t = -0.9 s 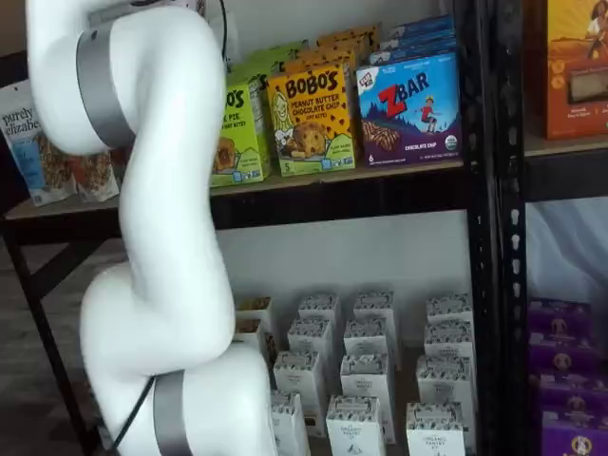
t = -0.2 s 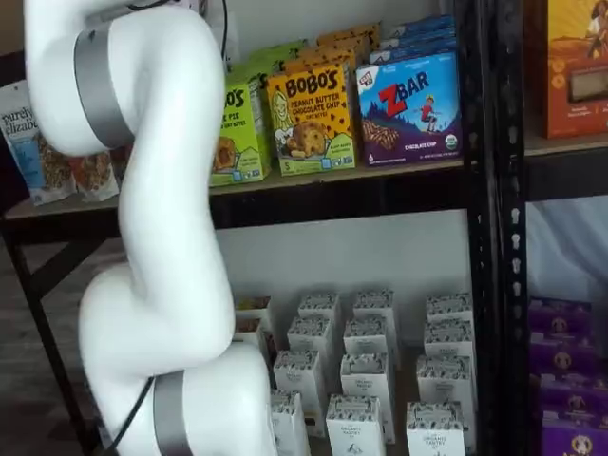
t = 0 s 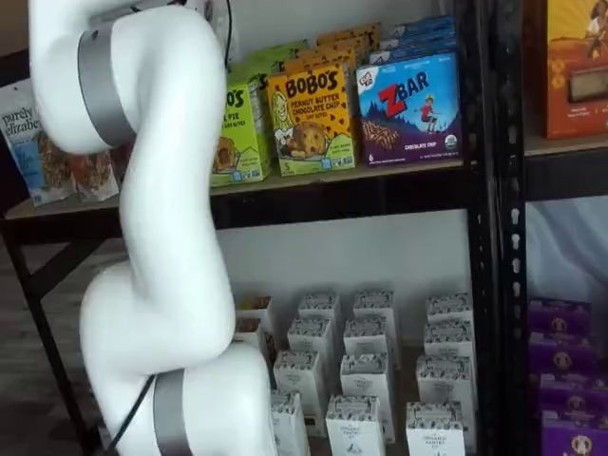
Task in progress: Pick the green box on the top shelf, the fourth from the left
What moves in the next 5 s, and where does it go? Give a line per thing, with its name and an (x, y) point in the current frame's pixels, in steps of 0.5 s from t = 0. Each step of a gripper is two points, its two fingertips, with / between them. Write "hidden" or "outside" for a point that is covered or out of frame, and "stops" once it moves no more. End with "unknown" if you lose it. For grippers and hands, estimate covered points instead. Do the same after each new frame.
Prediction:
robot gripper: (161, 73)/(219, 65) (175, 83)/(232, 74) (182, 91)/(237, 83) (185, 97)/(239, 88) (187, 103)/(240, 94) stops

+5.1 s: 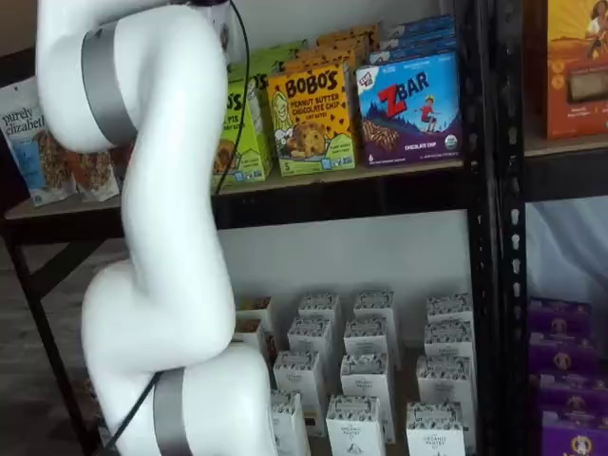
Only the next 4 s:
green Bobo's apple pie box: (229, 132) (229, 132) (229, 131) (230, 127) (230, 122) (225, 119) (214, 123) (204, 134) (198, 147)
robot gripper: (191, 104)/(238, 95) (190, 103)/(238, 95) (190, 103)/(237, 94) (191, 97)/(238, 89) (190, 90)/(238, 82) (184, 86)/(234, 77) (171, 87)/(224, 79) (159, 96)/(215, 87) (151, 108)/(209, 99)

